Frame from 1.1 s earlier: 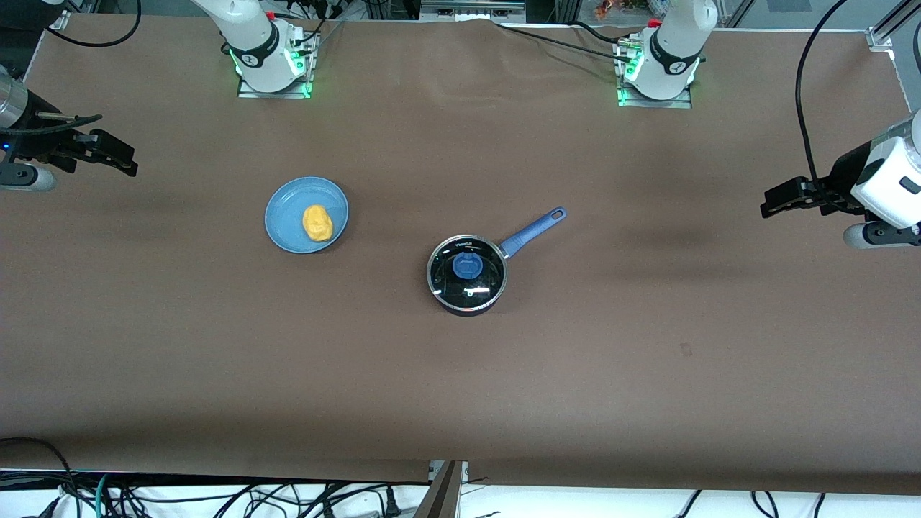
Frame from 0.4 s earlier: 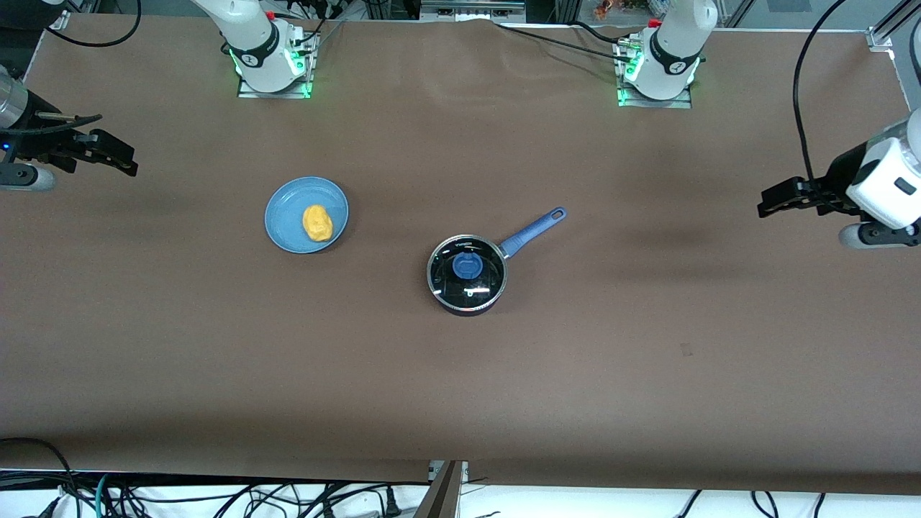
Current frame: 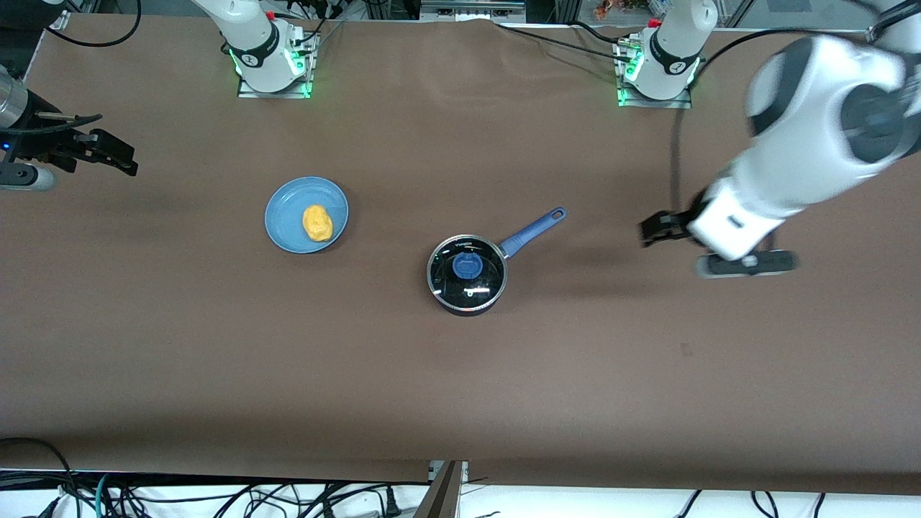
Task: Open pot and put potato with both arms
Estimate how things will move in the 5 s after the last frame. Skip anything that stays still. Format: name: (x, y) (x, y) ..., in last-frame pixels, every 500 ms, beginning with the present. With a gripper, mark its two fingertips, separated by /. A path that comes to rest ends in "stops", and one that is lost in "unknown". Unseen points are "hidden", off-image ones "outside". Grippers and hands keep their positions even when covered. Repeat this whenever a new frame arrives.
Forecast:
glass lid with blue knob: (466, 272) (466, 272) (466, 272) (466, 272) (466, 272) (467, 272) (493, 275) (615, 301) (707, 308) (699, 308) (699, 308)
robot's left gripper: (645, 241)/(695, 239) (489, 265)/(531, 257) (449, 273)/(489, 264) (447, 273)/(487, 266) (448, 273)/(482, 266) (452, 273)/(480, 267) (466, 269)/(495, 265) (622, 299)/(653, 302) (701, 306)/(730, 313) (692, 305)/(718, 312) (693, 301)/(728, 309)
robot's right gripper: (77, 167)/(133, 171) (77, 167)/(133, 170) (78, 167)/(134, 170) (78, 166)/(134, 170) (78, 166)/(134, 169) (78, 166)/(134, 169) (79, 165)/(135, 168) (154, 166)/(206, 162) (254, 219)/(298, 208) (285, 225)/(322, 214) (294, 227)/(330, 215)

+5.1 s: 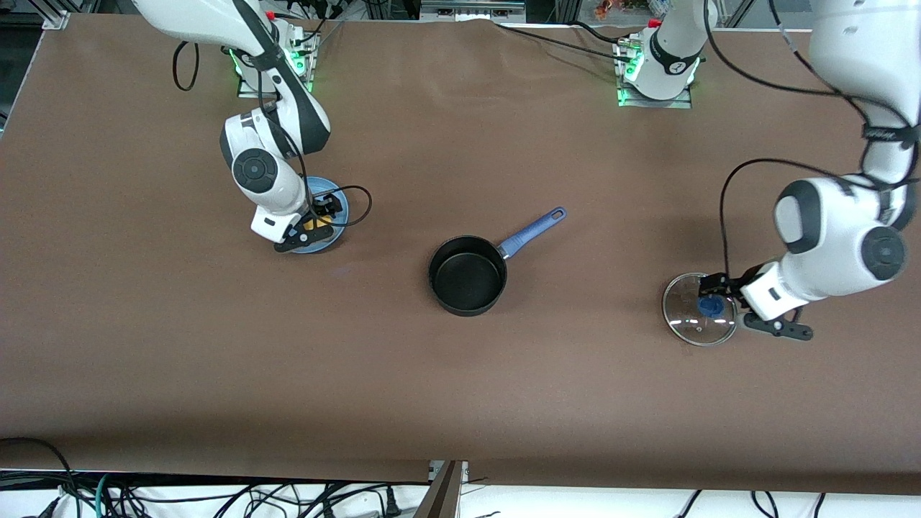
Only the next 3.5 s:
yellow potato: (317, 223) (317, 223) (335, 222) (422, 255) (452, 274) (466, 282) stops
robot's left gripper: (700, 295)/(739, 304) (749, 245)/(797, 252) (776, 211)/(830, 215) stops
robot's right gripper: (296, 227)/(331, 216) (300, 223)/(324, 215) (321, 214)/(348, 209) (412, 243)/(439, 245) (454, 270)/(478, 273) (451, 269)/(479, 272) (428, 266)/(468, 269) (289, 249)/(339, 256)

